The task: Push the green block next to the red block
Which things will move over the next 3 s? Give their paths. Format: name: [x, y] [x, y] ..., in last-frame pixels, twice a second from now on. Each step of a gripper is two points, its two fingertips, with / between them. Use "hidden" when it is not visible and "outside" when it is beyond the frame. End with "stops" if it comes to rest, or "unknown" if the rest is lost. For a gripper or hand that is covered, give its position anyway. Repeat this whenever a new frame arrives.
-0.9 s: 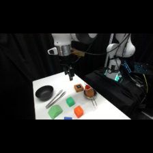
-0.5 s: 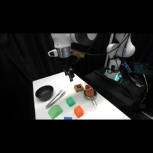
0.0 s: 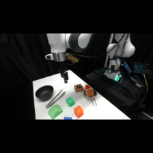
green cube block: [70, 102] [70, 102] [70, 102] [70, 102] [71, 103] [74, 106] [78, 109]
orange-red cube block: [79, 112] [79, 112] [79, 112] [79, 112] [79, 112] [80, 113] [83, 115]
black robot gripper: [66, 83]/[62, 77] [64, 87]/[61, 82] [64, 91]/[61, 86] [66, 95]/[63, 89] [69, 98]/[65, 93] [73, 102]/[68, 96] [77, 104]/[71, 97]

